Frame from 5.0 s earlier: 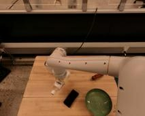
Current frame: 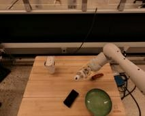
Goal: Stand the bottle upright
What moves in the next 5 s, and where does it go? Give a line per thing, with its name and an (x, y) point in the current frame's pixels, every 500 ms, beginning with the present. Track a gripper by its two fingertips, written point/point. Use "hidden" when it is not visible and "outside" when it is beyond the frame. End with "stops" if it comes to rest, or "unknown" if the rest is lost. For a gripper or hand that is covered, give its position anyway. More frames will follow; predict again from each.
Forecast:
clear plastic bottle with white cap: (84, 73) (85, 74) (87, 75) (89, 76) (90, 77) (92, 78) (94, 79) (94, 80) (94, 81) (95, 83) (95, 84)
robot's right gripper: (83, 76)/(82, 74) (85, 76)/(84, 75) (87, 77)/(86, 76) (89, 78)/(88, 77) (92, 79)/(91, 78) (92, 80)/(92, 79) (93, 81)/(92, 79) (93, 82)/(92, 81) (93, 83)/(92, 82) (93, 85)/(93, 83) (94, 86)/(93, 84)

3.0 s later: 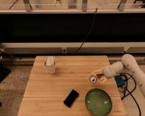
clear plastic bottle with white cap: (94, 79) (94, 80) (94, 81) (95, 83) (95, 84) (96, 85) (97, 85) (97, 86) (96, 84) (96, 82) (97, 82)
robot's right gripper: (93, 81)/(92, 79) (93, 82)/(92, 81) (93, 83)/(92, 82) (93, 85)/(93, 83) (94, 86)/(93, 84) (94, 87)/(93, 84) (95, 87)/(94, 85) (95, 88)/(94, 86) (94, 86)/(94, 84) (95, 84)/(94, 82) (96, 83)/(95, 81)

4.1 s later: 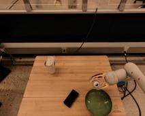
clear plastic bottle with white cap: (96, 84) (96, 82) (97, 82) (97, 80) stops
robot's right gripper: (94, 86)/(94, 84) (95, 84)/(94, 82) (96, 84)/(95, 81) (97, 83)/(96, 81) (96, 82)/(95, 80) (96, 82)/(96, 80) (96, 82)/(95, 80) (95, 82)/(95, 80) (96, 82)/(95, 80) (96, 83)/(95, 80) (98, 87)/(94, 76)

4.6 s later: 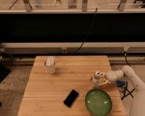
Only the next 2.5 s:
robot's right gripper: (96, 84)/(94, 79) (99, 88)/(94, 75) (100, 89)/(94, 74) (100, 90)/(95, 74) (101, 90)/(96, 74) (101, 90)/(96, 74)

